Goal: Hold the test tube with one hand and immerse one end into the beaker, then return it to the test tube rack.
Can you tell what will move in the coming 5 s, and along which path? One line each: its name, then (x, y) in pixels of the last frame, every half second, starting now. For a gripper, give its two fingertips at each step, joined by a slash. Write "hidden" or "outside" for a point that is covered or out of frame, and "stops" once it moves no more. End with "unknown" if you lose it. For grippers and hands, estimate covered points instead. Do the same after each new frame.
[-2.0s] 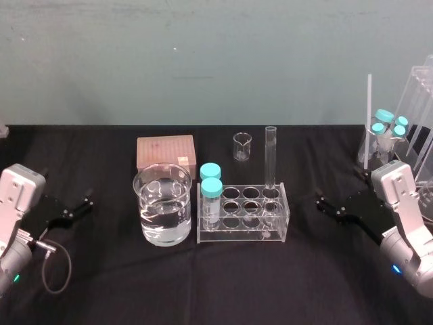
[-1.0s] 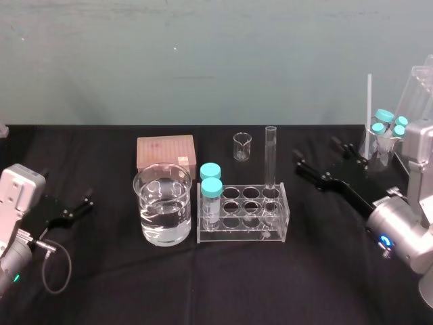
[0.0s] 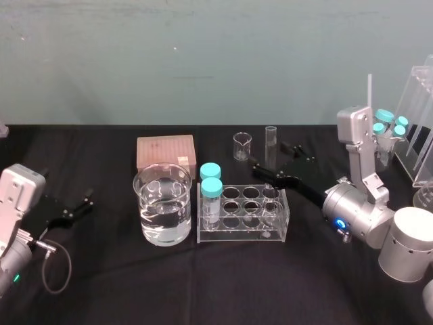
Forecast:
glass test tube: (270, 172) (270, 172) (270, 172) (270, 172) (268, 171) (267, 161) (275, 136) (290, 104) (302, 89) (306, 91) (304, 93)
robot's right gripper: (248, 157)/(279, 144) (245, 160)/(276, 146) (247, 158)/(274, 146) (255, 155)/(268, 149) (259, 154)/(266, 151) (256, 148)/(263, 144) (264, 127)/(272, 123) (282, 75)/(291, 71) (296, 66)/(304, 62) (298, 69)/(307, 65) (297, 71)/(306, 67)

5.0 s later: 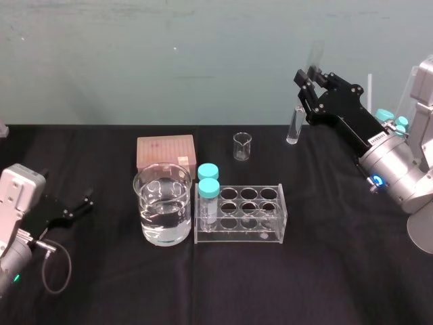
glass test tube: (304, 93) (304, 94) (301, 97) (228, 89) (168, 108) (160, 132) (164, 144) (164, 154) (164, 161) (165, 165) (165, 165)
robot's right gripper: (297, 71)/(306, 67) (297, 73)/(305, 69) (293, 77)/(301, 73) (222, 66)/(230, 61) (145, 87)/(152, 81) (146, 116)/(152, 110) (150, 129)/(156, 124) (152, 136)/(158, 130) (151, 147)/(157, 141) stops

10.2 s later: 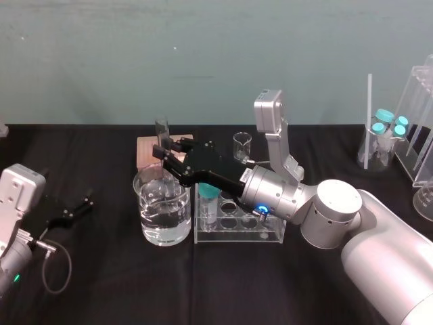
glass test tube: (166, 162) (171, 137) (175, 111) (196, 104) (240, 123) (277, 139) (277, 142) (275, 145) (274, 151) (273, 157) (271, 162)
robot's right gripper: (153, 147)/(158, 141) (153, 146)/(158, 141) (151, 114)/(157, 108) (195, 53)/(203, 46) (258, 86)/(266, 81) (268, 122)/(276, 117) (267, 121)/(275, 117) (266, 126)/(273, 122) (265, 131)/(273, 127) (264, 136)/(272, 132) (262, 143)/(269, 139)

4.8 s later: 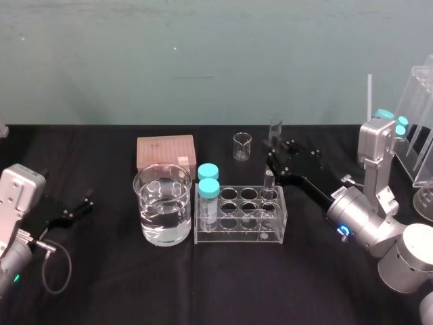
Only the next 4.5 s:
glass test tube: (272, 160) (271, 165) (270, 168) (269, 171) (269, 174) (267, 175) (263, 175) stops
robot's right gripper: (263, 141)/(270, 137) (261, 146)/(268, 142) (260, 152)/(267, 148) (260, 155)/(267, 152) (260, 156)/(267, 152) (258, 157)/(267, 152) (250, 160)/(273, 148) (249, 149)/(281, 132) (308, 117)/(346, 106) (308, 156)/(345, 148)

